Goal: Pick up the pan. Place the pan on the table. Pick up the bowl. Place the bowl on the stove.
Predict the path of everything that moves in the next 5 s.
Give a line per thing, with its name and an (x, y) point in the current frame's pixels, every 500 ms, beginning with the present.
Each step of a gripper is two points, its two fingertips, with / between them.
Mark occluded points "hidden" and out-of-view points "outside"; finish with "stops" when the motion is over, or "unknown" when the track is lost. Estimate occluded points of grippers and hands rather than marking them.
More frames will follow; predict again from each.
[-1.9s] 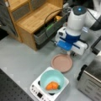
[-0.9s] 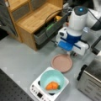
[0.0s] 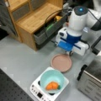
pink pan with white handle: (62, 60) (61, 60) (60, 59) (57, 59) (52, 57) (46, 54) (40, 50) (33, 49) (22, 53) (18, 60) (18, 64)
teal bowl: (52, 81) (52, 82) (51, 83) stops
orange toy carrot: (53, 86) (53, 87) (52, 87) (52, 88) stops
robot gripper: (67, 52)/(70, 54) (66, 51)/(70, 53) (66, 50)/(69, 52) (63, 49)/(67, 51) (59, 46)/(62, 48) (53, 43)/(56, 45) (47, 39)/(51, 41) (39, 38)/(43, 40) (28, 42)/(32, 44) (25, 50)/(28, 52) (24, 54)/(27, 56)

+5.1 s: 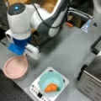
pink pan with white handle: (18, 65) (19, 68) (20, 70) (21, 72) (22, 73) stops
robot gripper: (24, 55)/(27, 57) (25, 58)/(28, 60) (25, 60)/(29, 62) (26, 62)/(29, 64) (26, 62)/(31, 65) (24, 61)/(32, 66) (24, 60)/(33, 67) (24, 59)/(34, 65) (26, 53)/(36, 59) (31, 45)/(42, 51) (38, 40)/(50, 46)

